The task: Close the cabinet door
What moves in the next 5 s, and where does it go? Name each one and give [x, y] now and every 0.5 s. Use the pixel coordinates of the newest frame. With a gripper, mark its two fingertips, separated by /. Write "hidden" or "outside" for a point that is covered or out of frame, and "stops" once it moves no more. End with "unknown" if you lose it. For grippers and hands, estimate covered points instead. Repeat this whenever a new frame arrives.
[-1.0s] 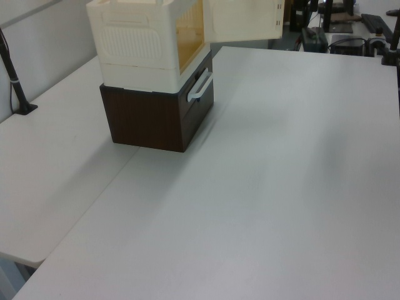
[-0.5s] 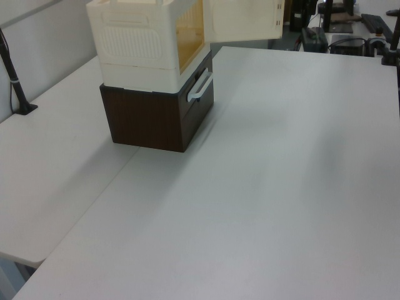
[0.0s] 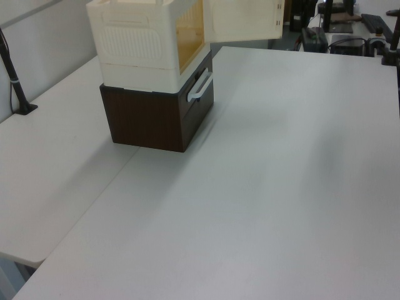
cream cabinet door with orange handle: [246, 16] [246, 16] [246, 16] [246, 16] [246, 16] [247, 16] [246, 18] [240, 25] [224, 31] [207, 34] [200, 35]
gripper: [311, 16]/[298, 27] [309, 19]/[297, 30] [304, 27]/[298, 34] [290, 11]/[290, 12] outside outside [268, 2]/[268, 3] [256, 24]/[257, 25] [240, 40]/[240, 41] [223, 51]/[223, 52] [202, 48]/[202, 49]

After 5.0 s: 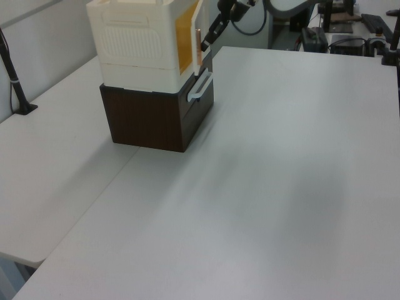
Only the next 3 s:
cream cabinet door with orange handle: [200, 35] [193, 34] stops
gripper: [201, 49]/[200, 50] [183, 41]/[182, 42] [181, 38]/[180, 39] [221, 40]/[220, 41] [290, 46]/[283, 52] [320, 39]/[309, 50] [322, 34]/[312, 44]

